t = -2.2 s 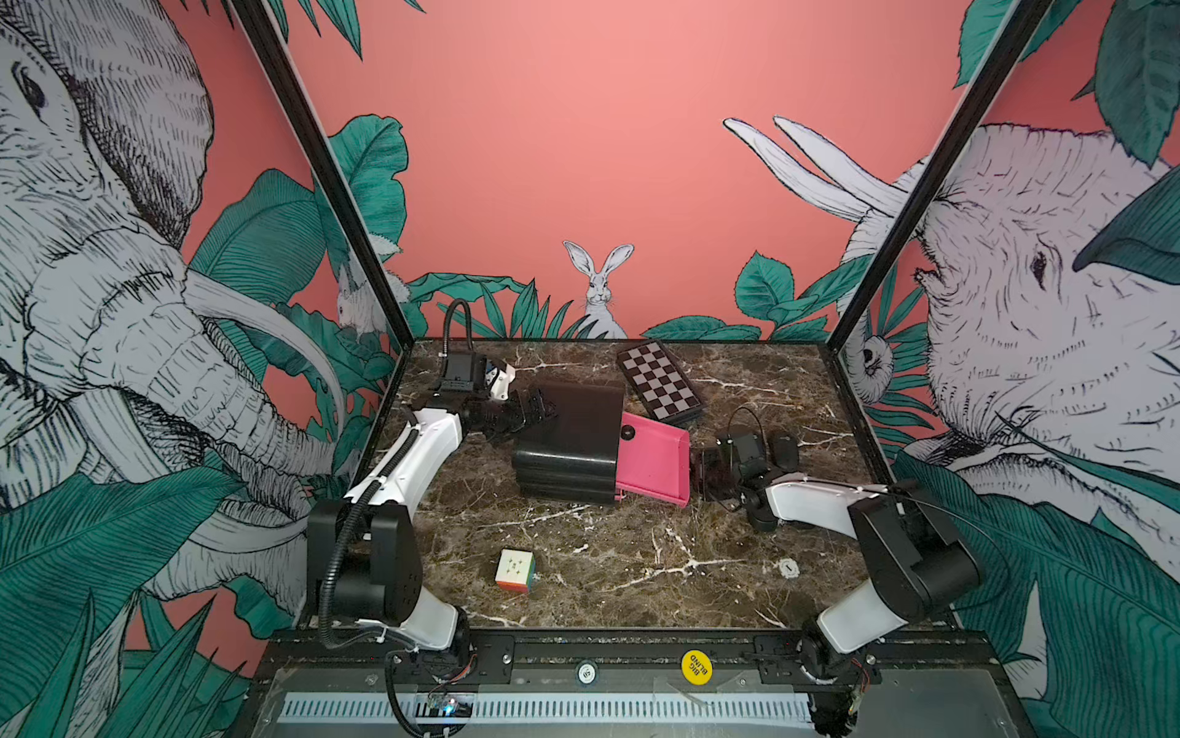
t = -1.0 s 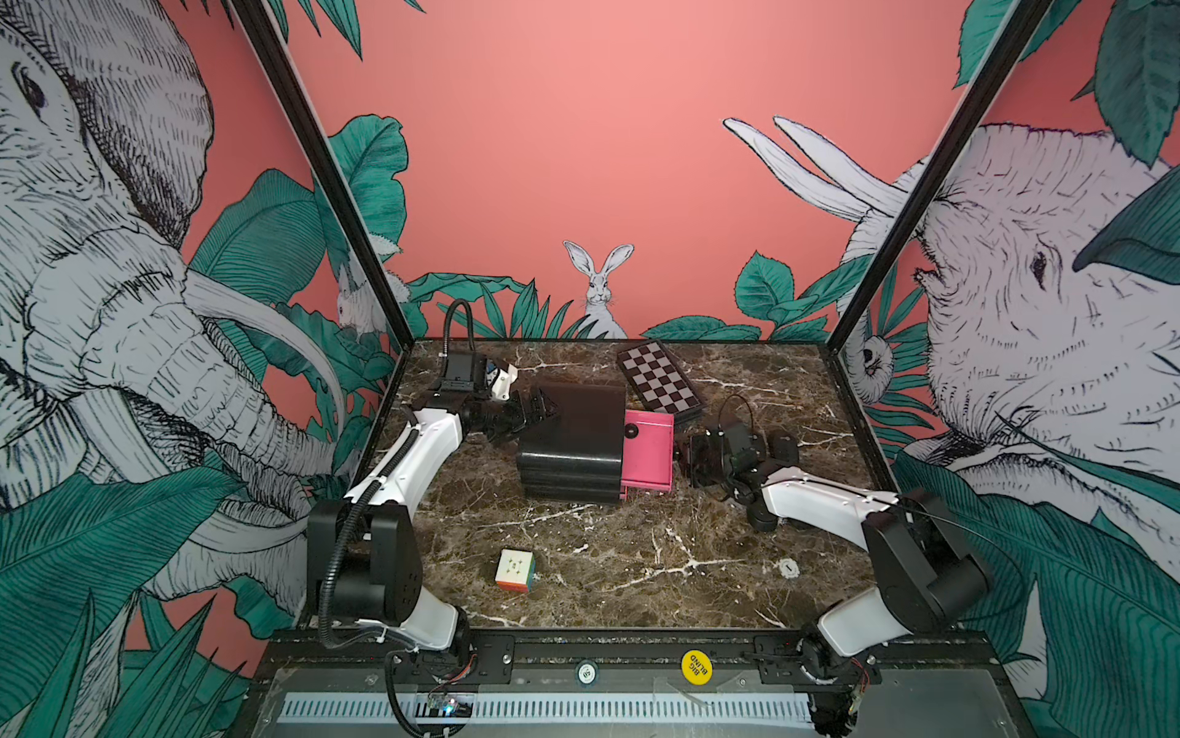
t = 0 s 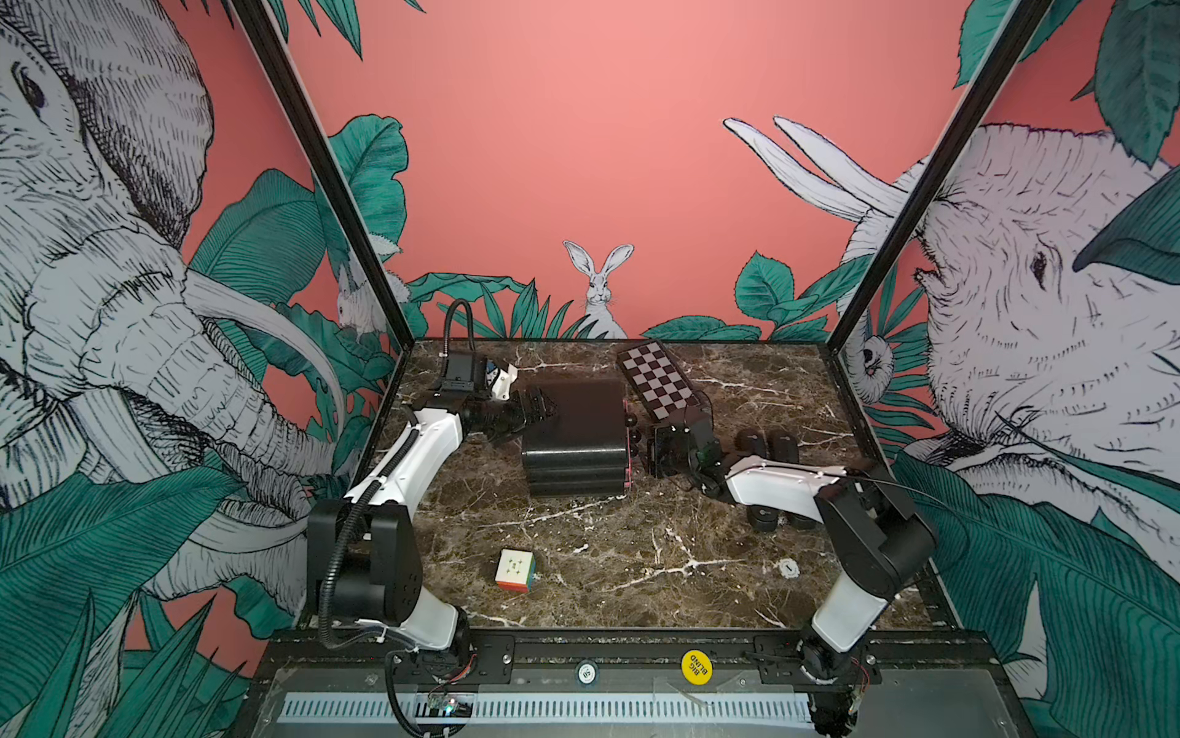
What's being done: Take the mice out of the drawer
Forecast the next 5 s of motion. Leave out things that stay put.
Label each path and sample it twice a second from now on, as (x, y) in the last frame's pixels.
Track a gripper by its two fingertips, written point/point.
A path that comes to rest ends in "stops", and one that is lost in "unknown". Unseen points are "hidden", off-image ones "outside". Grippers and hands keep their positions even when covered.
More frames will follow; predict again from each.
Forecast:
left gripper: (551, 415)/(551, 406) (551, 415)/(551, 406) (551, 415)/(551, 406) (551, 415)/(551, 406) (547, 387)/(547, 378) (587, 390)/(587, 381) (602, 400)/(602, 391) stops
right gripper: (638, 454)/(638, 441) (673, 462)/(666, 433) (677, 466)/(664, 430) (669, 471)/(652, 431) (685, 465)/(667, 427) (684, 459)/(671, 429) (663, 459)/(655, 433) (651, 457)/(645, 435) (642, 454)/(638, 438) (634, 453)/(632, 440) (630, 458)/(630, 443)

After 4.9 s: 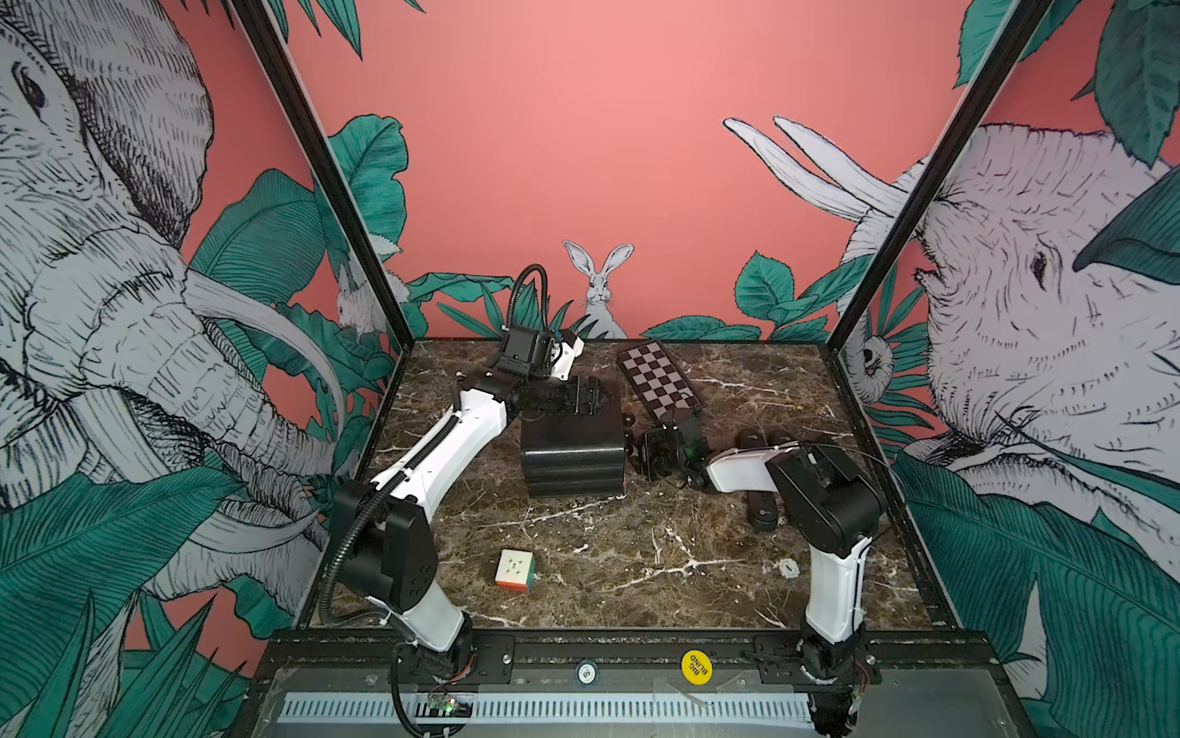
pink drawer: hidden hidden hidden hidden hidden hidden hidden hidden hidden (604, 454) (629, 455)
right gripper: (631, 458)/(631, 443) (629, 459)/(629, 443) (645, 469)/(645, 449) (662, 478)/(662, 456) (649, 471)/(649, 452) (636, 465)/(636, 448) (631, 463)/(631, 448) (627, 459)/(627, 448) (628, 457)/(628, 448) (639, 457)/(639, 447) (665, 461)/(665, 451)

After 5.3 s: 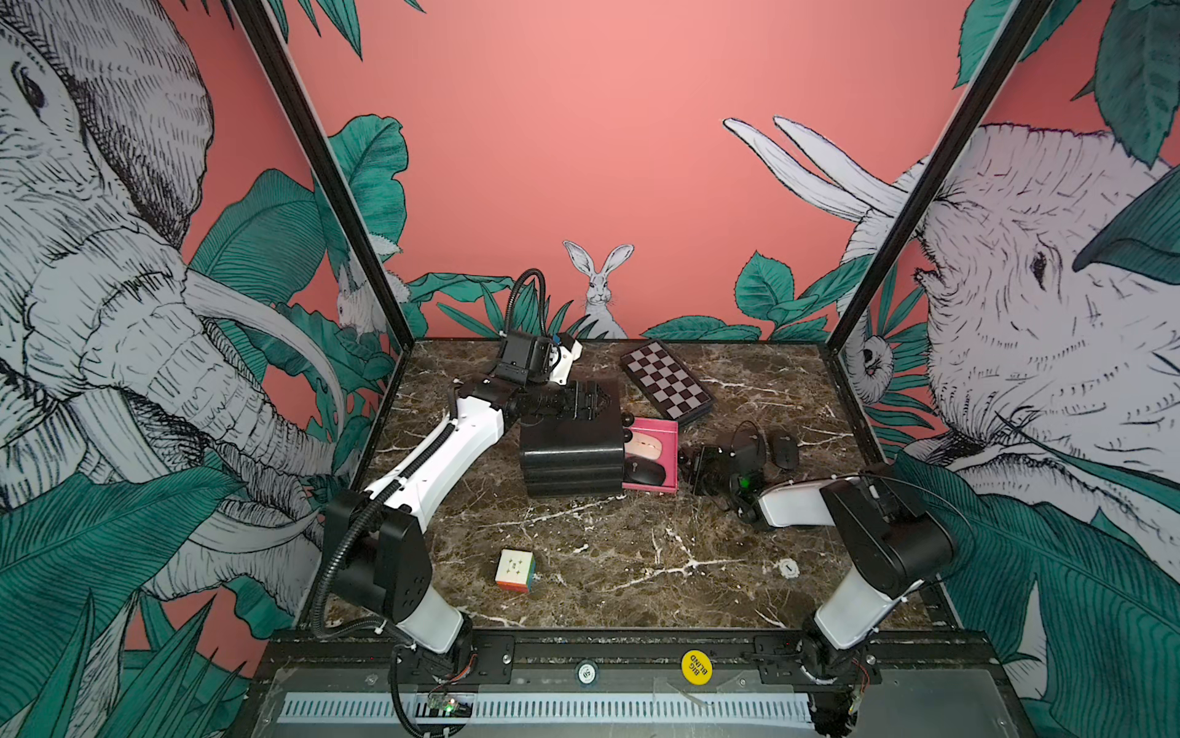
right gripper: (680, 463)/(680, 454) (689, 461)/(689, 452) (699, 459)/(699, 450) (707, 457)/(704, 436) (706, 457)/(693, 420) (697, 448)/(677, 410) (695, 431)/(684, 403) (675, 439)/(675, 419) (659, 467)/(657, 442) (653, 477)/(650, 449) (651, 473)/(649, 446)

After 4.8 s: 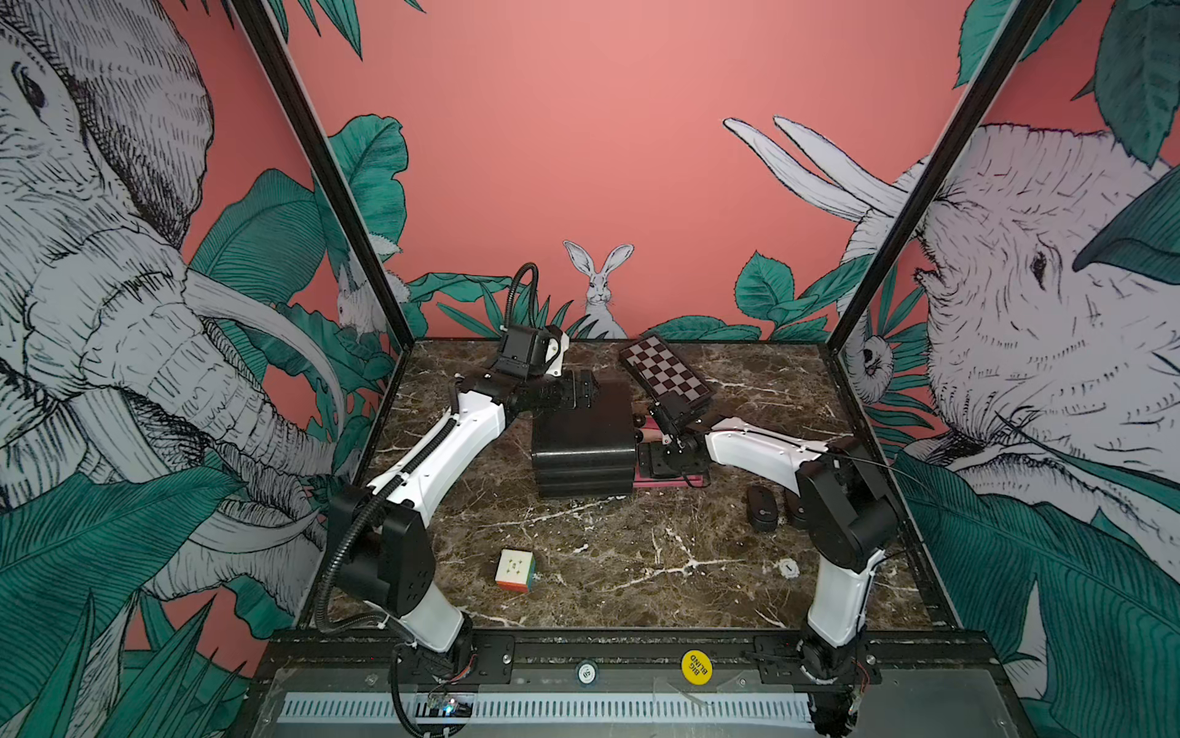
right gripper: (653, 476)/(651, 448) (649, 469)/(647, 443) (647, 467)/(645, 441) (643, 461)/(640, 434) (664, 467)/(647, 439) (664, 472)/(643, 448) (662, 472)/(645, 447) (662, 474)/(646, 448) (664, 475)/(647, 449) (668, 470)/(651, 444) (680, 468)/(663, 441)

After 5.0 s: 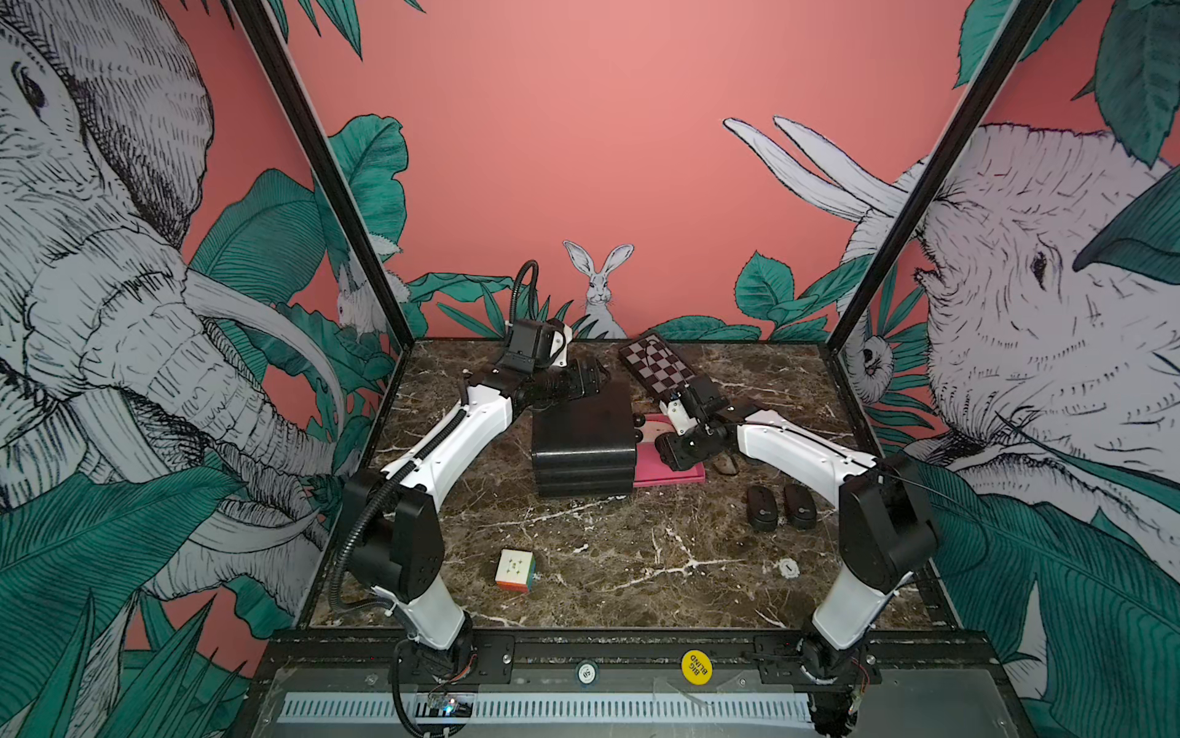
black computer mouse: (677, 448) (728, 459) (774, 515) (796, 551) (807, 572) (818, 572) (827, 572) (832, 568) stops
right gripper: (677, 467)/(660, 441) (723, 478)/(712, 448) (774, 535)/(754, 509) (796, 572)/(774, 546) (807, 592)/(785, 566) (816, 591)/(799, 561) (825, 589)/(812, 559) (829, 583)/(820, 553) (830, 580)/(822, 550) (837, 585)/(825, 550) (805, 509)/(791, 476)

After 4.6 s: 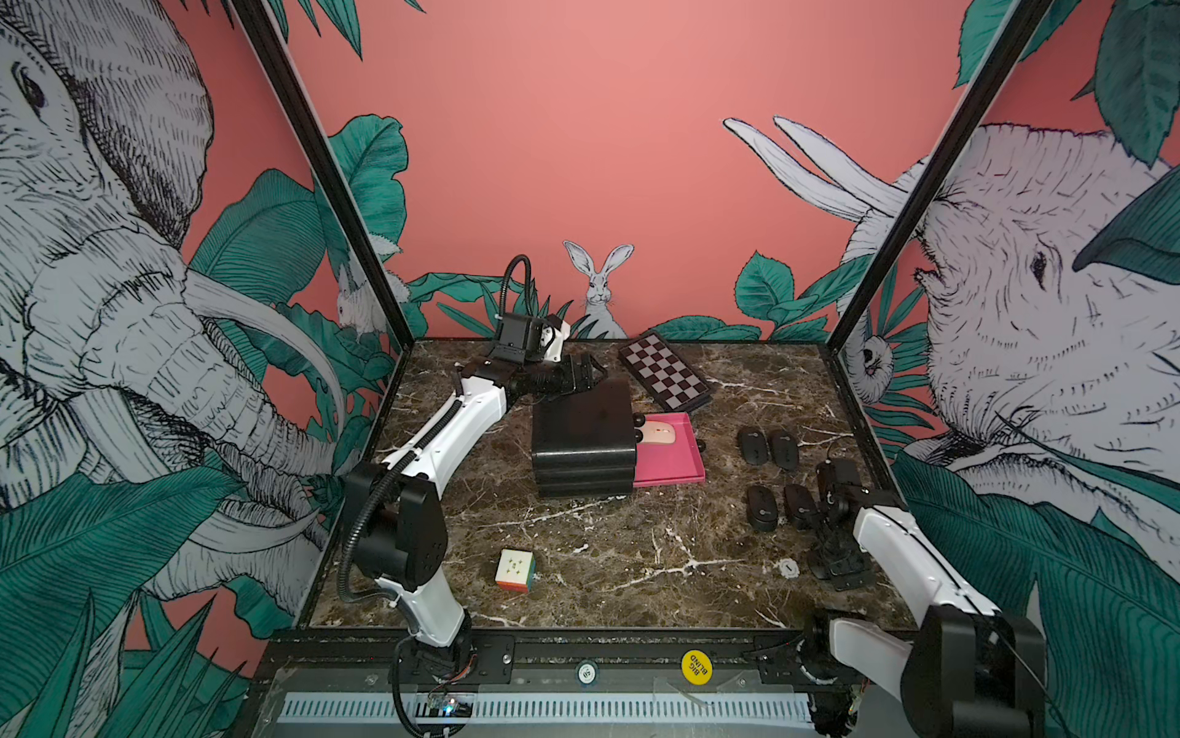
pale pink computer mouse: (655, 434) (655, 434) (655, 434) (655, 434) (655, 434) (655, 434) (655, 434) (655, 434) (659, 447) (664, 459) (664, 459)
right gripper: (839, 587)/(826, 550) (797, 489)/(782, 458) (745, 447)/(726, 418) (700, 435)/(676, 406) (684, 456)/(660, 421) (679, 456)/(657, 421) (675, 452)/(655, 417) (675, 449)/(655, 418) (682, 456)/(656, 430) (689, 464)/(660, 439) (686, 468)/(657, 439)

